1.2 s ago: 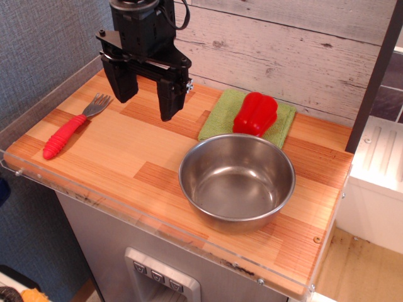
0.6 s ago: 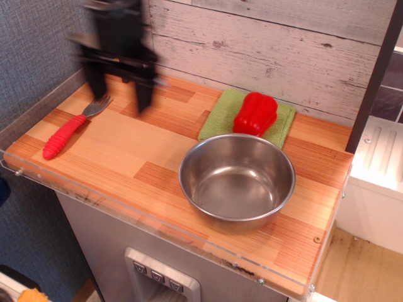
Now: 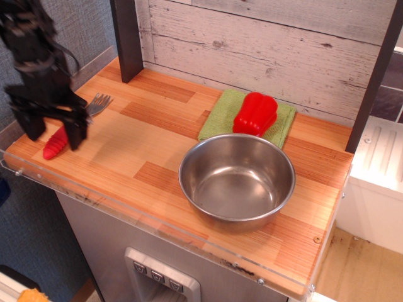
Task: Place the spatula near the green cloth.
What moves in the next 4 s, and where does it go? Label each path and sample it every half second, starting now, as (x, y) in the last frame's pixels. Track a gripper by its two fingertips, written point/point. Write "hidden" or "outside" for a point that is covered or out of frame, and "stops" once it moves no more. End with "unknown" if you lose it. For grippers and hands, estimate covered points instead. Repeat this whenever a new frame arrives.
fork with red handle: (74, 126) (76, 127) (79, 128) (83, 126) (113, 113) (146, 105) (157, 108) (168, 112) (174, 114)
black robot gripper: (35, 139)/(75, 149) (44, 137)/(78, 146) (53, 135)/(81, 143) (65, 132)/(87, 138) (100, 118)/(119, 124) (131, 107)/(153, 114) (135, 106)/(164, 115) (140, 105)/(174, 116) (142, 105)/(180, 117)

